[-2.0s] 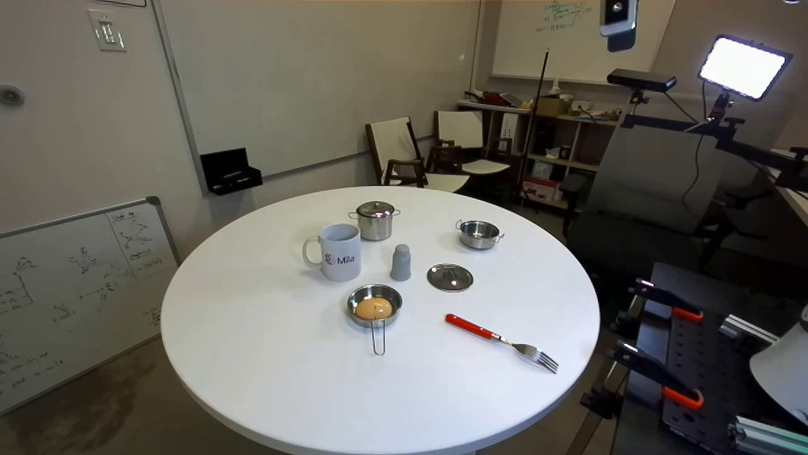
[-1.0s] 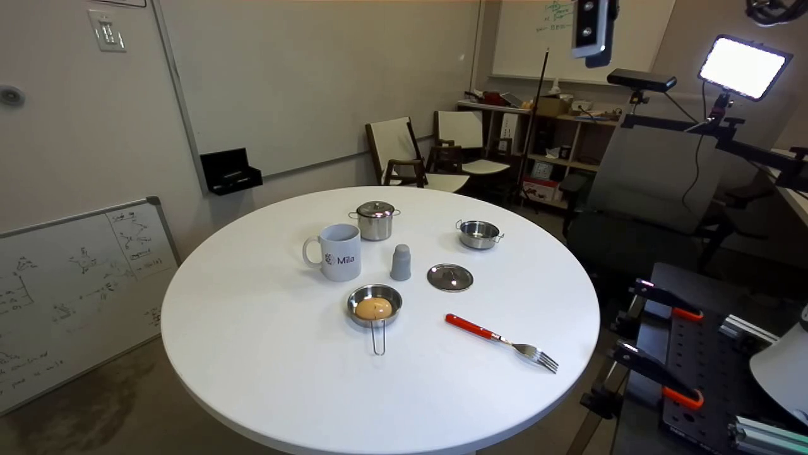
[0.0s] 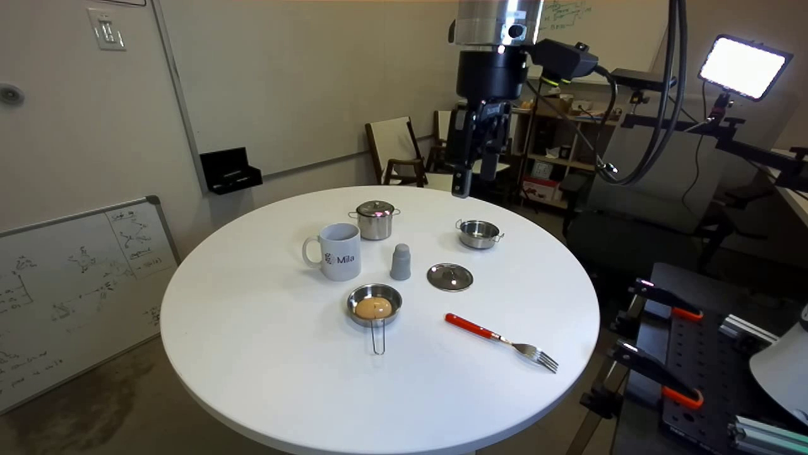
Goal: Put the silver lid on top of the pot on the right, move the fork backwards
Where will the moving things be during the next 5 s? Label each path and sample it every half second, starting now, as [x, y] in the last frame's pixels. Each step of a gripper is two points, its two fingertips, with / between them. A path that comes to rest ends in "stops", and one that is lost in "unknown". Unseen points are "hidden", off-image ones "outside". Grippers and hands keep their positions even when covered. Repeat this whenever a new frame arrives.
gripper: [484, 179]/[458, 196] [477, 190]/[448, 209] [482, 218]/[453, 244] [492, 235]/[463, 260] [492, 238]/[462, 263] [480, 265]/[447, 281] [470, 259]/[437, 272] [468, 268]/[436, 281] [463, 264]/[431, 277] [457, 268]/[441, 274] [450, 269]/[449, 269]

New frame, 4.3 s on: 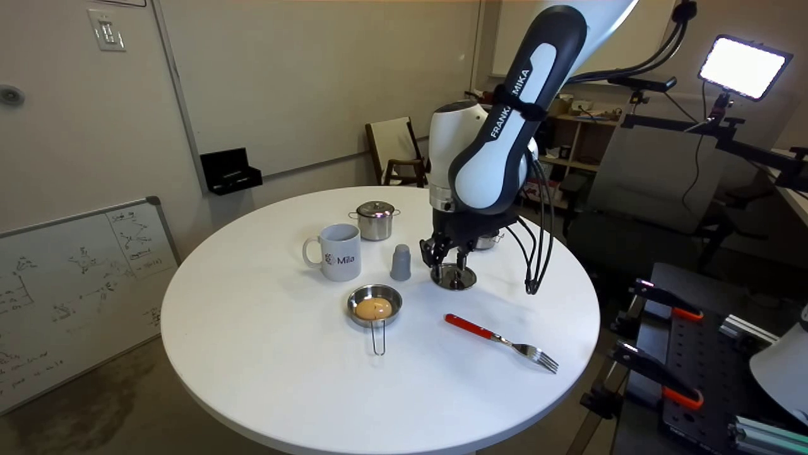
silver lid: [453, 276] [453, 276] [455, 275] [459, 259] [471, 232] [477, 229] [482, 226] [477, 220] [476, 220] [479, 223] [480, 227]
gripper: [459, 267]/[438, 276] [451, 268]/[448, 269] [450, 269]/[450, 269] [454, 257]/[453, 257] [469, 224]/[469, 224] [476, 219]/[475, 219] [481, 221]/[481, 221] [475, 215]/[475, 215] [475, 215]/[475, 215] [478, 216]/[478, 216] [482, 222]/[482, 222]

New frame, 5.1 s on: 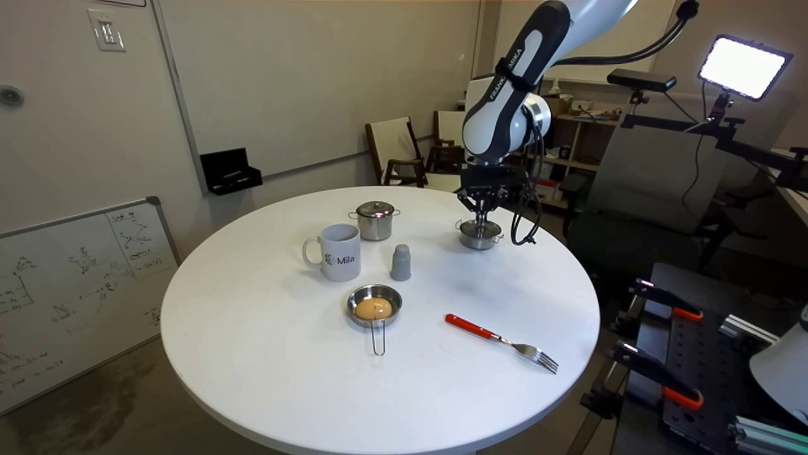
gripper: [481, 223]/[481, 223] [483, 224]/[477, 224] [491, 220]/[466, 222] [488, 208]/[456, 216] [489, 226]/[460, 240] [491, 231]/[465, 246] [487, 254]/[459, 270] [486, 278]/[459, 296] [483, 287]/[460, 306] [479, 296]/[456, 317] [469, 302]/[445, 326]

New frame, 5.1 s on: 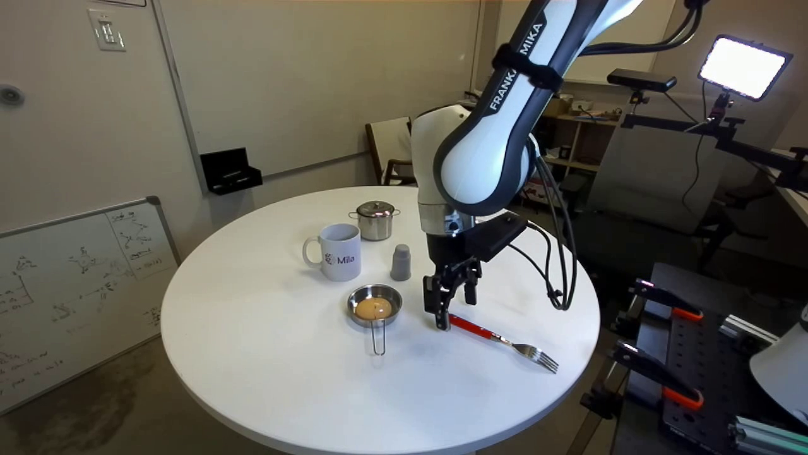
fork with red handle: [501, 341] [501, 341] [501, 341] [501, 341] [501, 343] [495, 327] [480, 301] [462, 286] [460, 274] [465, 275] [467, 273]
gripper: [469, 303]/[445, 328] [472, 303]/[449, 328] [470, 311]/[458, 324] [473, 314]/[457, 331] [469, 318]/[463, 324] [467, 303]/[461, 307] [460, 273]/[452, 275] [454, 262]/[445, 262] [470, 252]/[461, 250] [478, 257]/[469, 255] [491, 263]/[484, 260]

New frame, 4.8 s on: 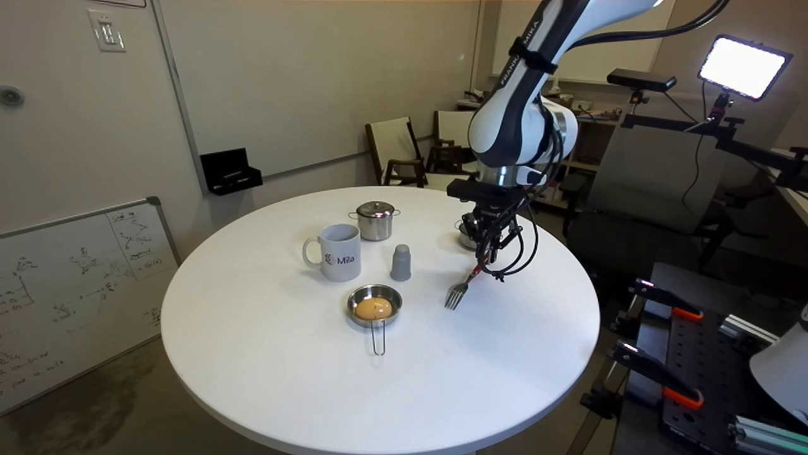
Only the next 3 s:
fork with red handle: [470, 278] [463, 265] [453, 252] [447, 264] stops
gripper: [489, 262]/[481, 260] [489, 258]/[483, 255] [480, 251]/[477, 247] [476, 264]/[474, 259] [481, 263]/[472, 246] [471, 238]/[458, 214] [475, 221]/[454, 197]

